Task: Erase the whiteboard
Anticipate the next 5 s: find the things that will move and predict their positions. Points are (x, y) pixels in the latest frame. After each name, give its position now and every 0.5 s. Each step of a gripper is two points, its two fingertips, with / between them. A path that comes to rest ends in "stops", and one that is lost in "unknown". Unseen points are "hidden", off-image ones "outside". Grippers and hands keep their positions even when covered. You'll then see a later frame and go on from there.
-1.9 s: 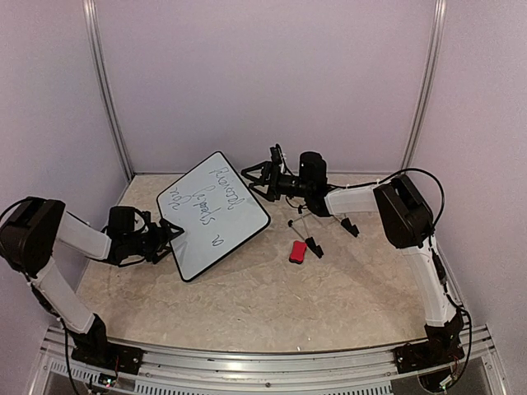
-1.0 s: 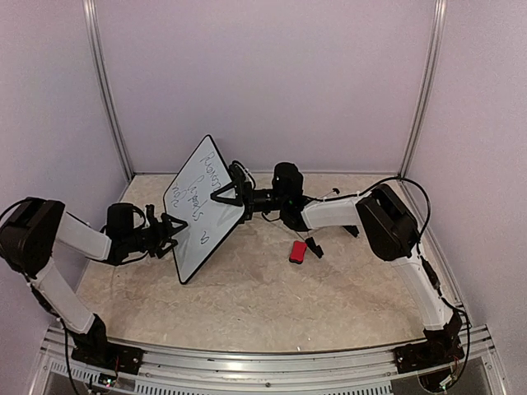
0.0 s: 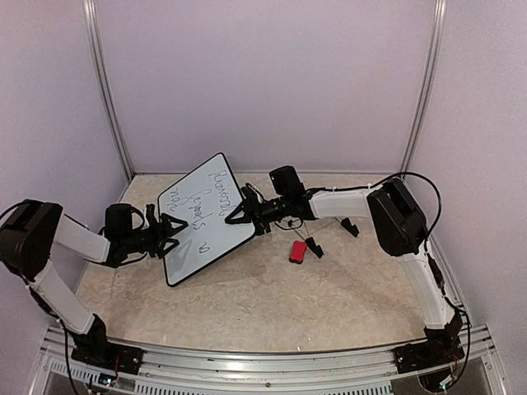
whiteboard: (203, 217) (204, 214) (204, 211) (207, 213) (212, 210) (213, 213) (212, 210) (216, 216) (217, 201) (219, 194) (222, 187)
robot's left gripper: (178, 241)/(186, 224) (173, 233)/(181, 213) (155, 231)/(166, 210) (172, 261)/(184, 241) (176, 255)/(187, 236) (174, 255)/(186, 236) (174, 256)/(185, 236) (169, 260)/(177, 239) (164, 254)/(170, 232) (173, 229)/(170, 209) (182, 206)/(180, 200)
robot's right gripper: (227, 222)/(234, 230) (226, 217)/(232, 226) (226, 202)/(233, 211) (228, 210)/(235, 219) (231, 208)/(240, 220) (235, 210)/(245, 220) (244, 217)/(245, 217) (249, 222)/(249, 223) (250, 208)/(250, 209) (254, 203)/(254, 203) (258, 199)/(258, 199)

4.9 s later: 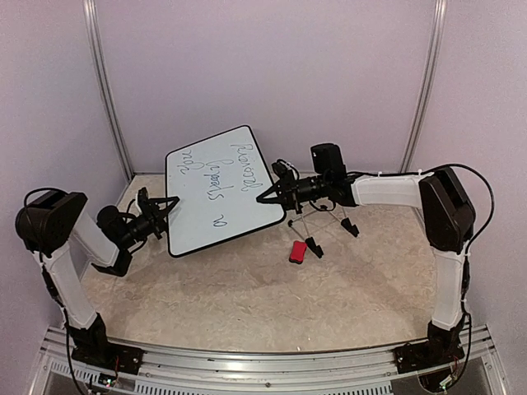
whiteboard: (221, 189) (232, 175) (243, 160) (254, 146) (242, 150) (229, 154) (216, 150) (202, 144) (189, 139) (169, 140) (194, 147)
wire easel stand with black feet: (323, 221) (323, 221) (323, 221) (323, 221) (322, 220) (321, 219) (305, 210) (285, 199) (264, 187) (257, 218) (258, 218)
robot's left gripper: (181, 208)/(178, 199) (184, 179)/(184, 178) (191, 138)/(191, 138) (225, 137)/(226, 137) (224, 142)/(225, 141) (204, 145)/(205, 145) (193, 144)/(194, 144) (187, 150)/(187, 149) (157, 135)/(157, 135) (131, 141)/(131, 141) (165, 138)/(166, 138)
robot's right gripper: (258, 200)/(258, 201) (262, 186)/(266, 198) (300, 154)/(312, 166) (332, 186)/(351, 194) (337, 211)/(357, 218) (336, 209)/(357, 212) (341, 223)/(357, 221) (349, 220)/(351, 220) (295, 196)/(298, 195) (284, 224)/(287, 222) (283, 225)/(307, 211)

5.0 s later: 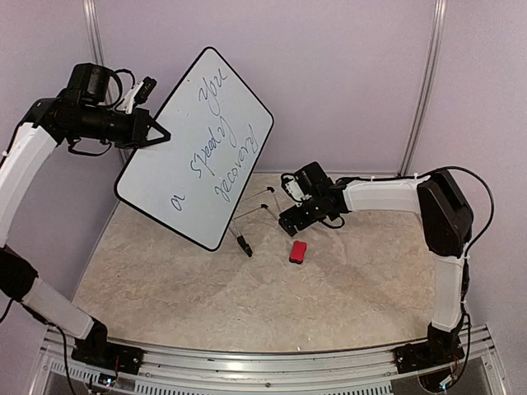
whiteboard: (197, 147) (239, 156) (242, 177) (231, 150) (233, 161) (236, 174) (239, 186) (230, 191) (212, 187) (203, 188) (203, 188)
wire easel stand with black feet: (258, 218) (258, 218) (256, 218) (256, 217) (256, 217) (256, 216) (256, 216) (251, 212) (241, 202) (238, 197) (238, 197)
robot's left gripper: (168, 136)/(169, 135) (220, 142)/(221, 142) (223, 161)/(223, 161) (205, 138)/(205, 139) (210, 152)/(211, 153) (215, 160)/(215, 160) (219, 150)/(222, 152) (222, 145)/(227, 149) (227, 172)/(232, 174) (227, 174)/(232, 174) (185, 159)/(194, 155)
robot's right gripper: (286, 224)/(310, 210) (322, 224)/(351, 216) (323, 224)/(352, 217) (318, 211)/(348, 205) (320, 200)/(350, 197) (327, 174)/(351, 182) (317, 166)/(333, 180) (314, 161)/(328, 175) (290, 200)/(313, 204) (283, 176)/(307, 179) (265, 155)/(291, 157)

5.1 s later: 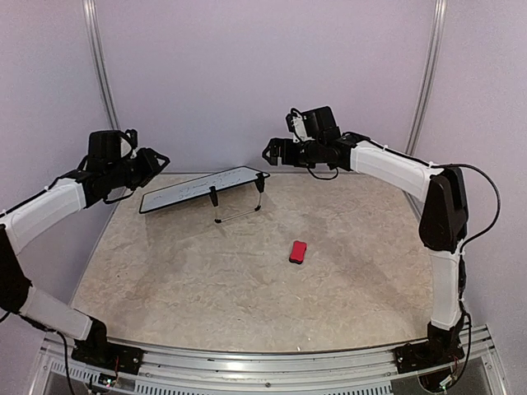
whiteboard: (203, 188) (203, 188) (203, 188) (203, 188) (204, 186) (210, 184) (229, 187) (239, 192) (244, 198) (250, 203) (249, 202)
wire easel stand with black feet: (238, 197) (238, 197) (238, 197) (238, 197) (239, 198) (241, 202) (248, 211) (251, 216) hidden hidden hidden
red eraser: (298, 252) (298, 252) (298, 252) (298, 252) (298, 252) (298, 252) (298, 252) (298, 253) (299, 258) (300, 263) (298, 263)
robot's left gripper: (159, 168)/(168, 160) (123, 202)/(127, 187) (133, 217)/(133, 201) (144, 214)/(143, 204) (145, 205)/(145, 204) (150, 196)/(149, 195) (163, 182)/(162, 181) (170, 194)/(170, 194) (184, 195)/(184, 195) (183, 201)/(183, 201) (181, 192)/(181, 191)
robot's right gripper: (265, 155)/(291, 158) (281, 152)/(302, 161) (279, 157)/(300, 165) (269, 148)/(292, 152) (267, 150)/(291, 154) (267, 175)/(291, 175) (286, 184)/(309, 186) (288, 177)/(305, 181) (278, 171)/(289, 176) (290, 157)/(300, 162) (309, 189)/(324, 196)

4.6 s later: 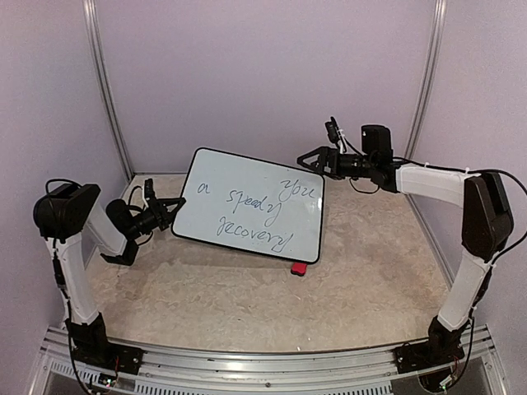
whiteboard: (251, 205) (249, 201) (248, 200) (248, 200) (247, 192) (249, 176) (250, 174) (251, 178) (253, 181) (256, 180) (259, 181)
robot's left gripper: (183, 200)/(183, 200) (181, 191)/(181, 190) (181, 192)/(181, 191) (181, 192)/(181, 191) (180, 189)/(180, 188) (182, 178)/(182, 178) (188, 178)/(188, 177) (190, 188)/(192, 187) (192, 197)/(195, 195) (196, 199)/(198, 198) (201, 206)/(204, 205)
robot's right gripper: (299, 161)/(312, 166) (308, 195)/(322, 202) (311, 203)/(324, 210) (309, 210)/(322, 218) (302, 193)/(314, 202) (302, 169)/(315, 180) (300, 168)/(314, 178) (299, 164)/(313, 174) (299, 160)/(313, 169) (302, 157)/(316, 166) (305, 154)/(318, 162)

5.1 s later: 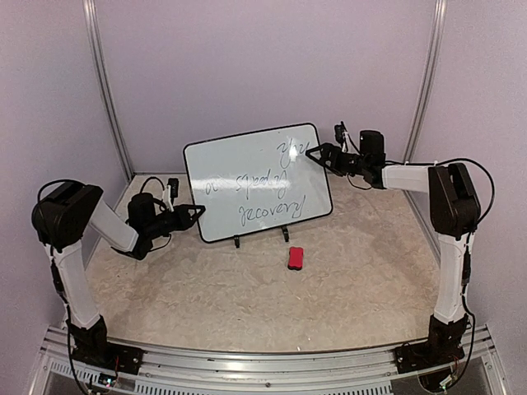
whiteboard: (259, 182) (254, 188) (250, 194) (249, 194) (249, 194) (249, 194) (249, 194) (249, 194) (249, 194) (248, 195) (243, 199)
wire easel stand with black feet: (259, 216) (255, 221) (251, 225) (251, 225) stops
robot's left gripper: (201, 209)/(204, 209) (201, 212)/(205, 212) (199, 213)/(209, 212) (193, 212)/(206, 211) (175, 213)/(191, 207) (142, 185)/(165, 171) (145, 121)/(172, 111) (153, 158)/(176, 148) (146, 154)/(166, 141) stops
robot's right gripper: (305, 153)/(318, 162) (308, 164)/(321, 171) (300, 169)/(312, 177) (301, 171)/(314, 180) (311, 165)/(329, 175) (299, 199)/(327, 203) (286, 238)/(313, 239) (272, 238)/(287, 235) (274, 242)/(284, 239) (275, 243)/(280, 241) (277, 242)/(279, 242)

